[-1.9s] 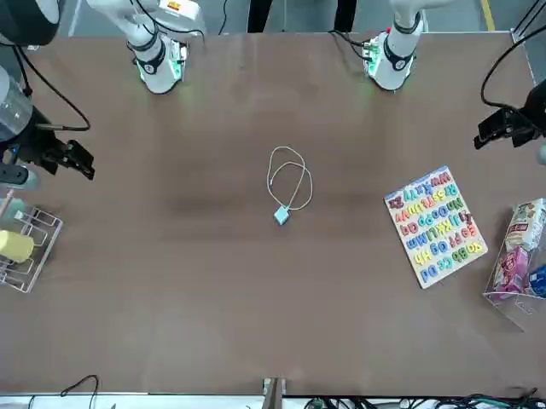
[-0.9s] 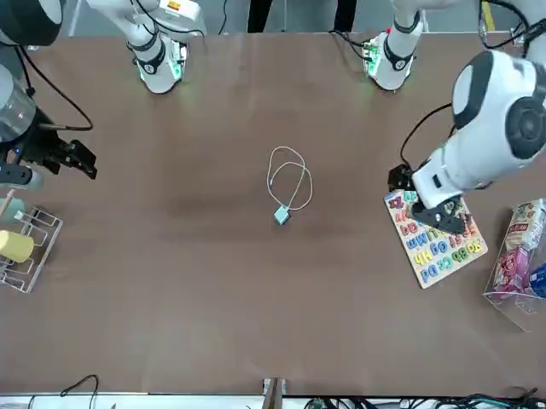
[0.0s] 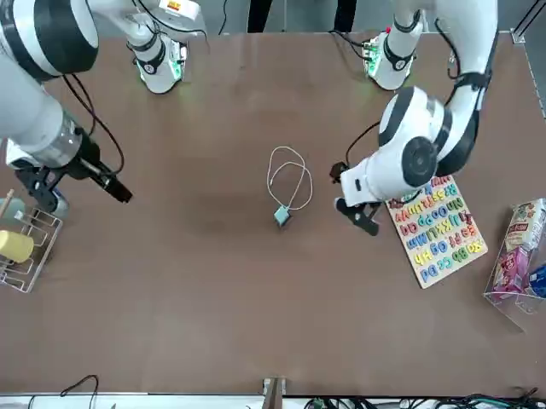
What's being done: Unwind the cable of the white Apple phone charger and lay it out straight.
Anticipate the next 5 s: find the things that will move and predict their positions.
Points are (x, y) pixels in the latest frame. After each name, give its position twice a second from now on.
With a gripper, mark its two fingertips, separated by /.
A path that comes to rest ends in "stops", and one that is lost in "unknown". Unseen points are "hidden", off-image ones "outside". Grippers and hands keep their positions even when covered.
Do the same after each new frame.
left gripper: (61, 211)/(129, 199) (89, 224)/(150, 213) (103, 229)/(160, 216) (106, 230)/(162, 216) (109, 230)/(164, 216) (114, 230)/(168, 216) (133, 228)/(184, 215) (166, 231)/(211, 222) (184, 231)/(225, 224) (191, 232)/(232, 225) (192, 232)/(234, 225)
right gripper: (375, 233)/(335, 181) (340, 244)/(313, 213) (326, 242)/(303, 215) (324, 235)/(303, 211) (322, 227)/(303, 207) (321, 221)/(303, 204) (320, 221)/(303, 204) (320, 221)/(303, 204) (320, 222)/(303, 204) (322, 223)/(305, 204) (326, 220)/(311, 203)

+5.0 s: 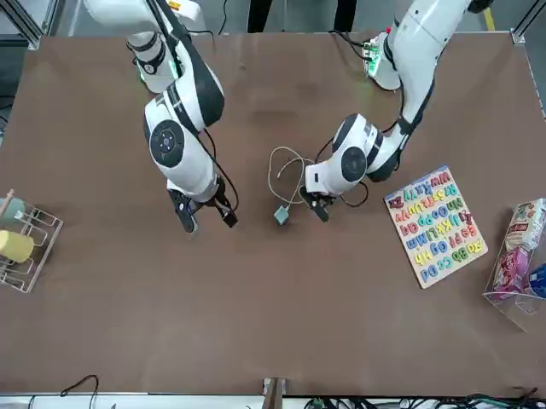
white phone charger with cable: (288, 184) (290, 180) (291, 176) (293, 170) (293, 155) (292, 142) (289, 134) (285, 126) (282, 120) (278, 119) (276, 118)
left gripper: (192, 232)/(234, 225) (210, 228)/(247, 220) (229, 224)/(260, 216) (244, 222)/(272, 213) (248, 225)/(278, 219) (251, 226)/(280, 221) (259, 227)/(285, 219) (272, 227)/(293, 215) (281, 224)/(298, 213) (276, 229)/(293, 222) (276, 231)/(292, 223)
right gripper: (326, 220)/(311, 203) (324, 193)/(320, 176) (323, 166)/(330, 149) (320, 139)/(337, 122) (311, 87)/(330, 80) (300, 34)/(319, 37) outside outside outside outside outside

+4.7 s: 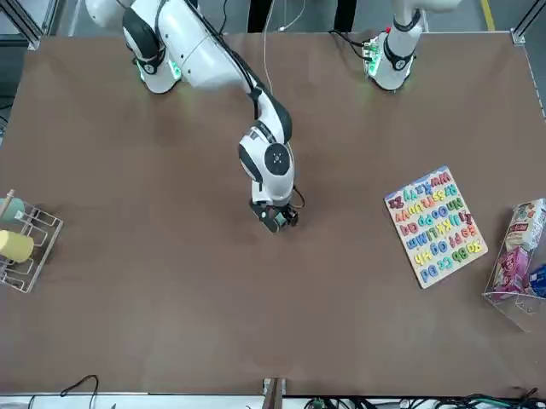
white phone charger with cable: (277, 119) (276, 118) (276, 118) (276, 119) (274, 125) (270, 134) (267, 143) (266, 150) (265, 155) (266, 159) (265, 165)
left gripper: (275, 231)/(293, 223) (276, 231)/(292, 223) (276, 232)/(290, 222) (277, 234)/(290, 222) (275, 245)/(287, 232) (270, 257)/(282, 244) (264, 269)/(275, 256) (258, 279)/(268, 268) stops
right gripper: outside outside outside outside outside outside (270, 4)/(290, 9) (270, 13)/(293, 17) (272, 30)/(297, 30) (274, 40)/(299, 39) (274, 44)/(299, 44)

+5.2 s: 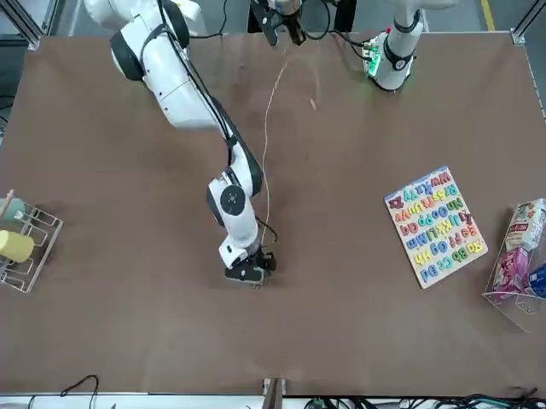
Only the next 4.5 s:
left gripper: (255, 284)/(271, 270) (247, 290)/(263, 279) (238, 293)/(252, 280) (218, 298)/(226, 277) (170, 302)/(184, 276) (106, 276)/(136, 250) (66, 236)/(108, 217) (48, 204)/(98, 196) (39, 186)/(92, 185) (34, 177)/(89, 177)
right gripper: (274, 45)/(299, 44) (277, 49)/(304, 52) (303, 71)/(325, 77) (369, 109)/(353, 104) (461, 153)/(386, 136) (491, 180)/(429, 163) (504, 181)/(455, 170) (521, 164)/(468, 161) (524, 155)/(467, 156) (520, 153)/(462, 155)

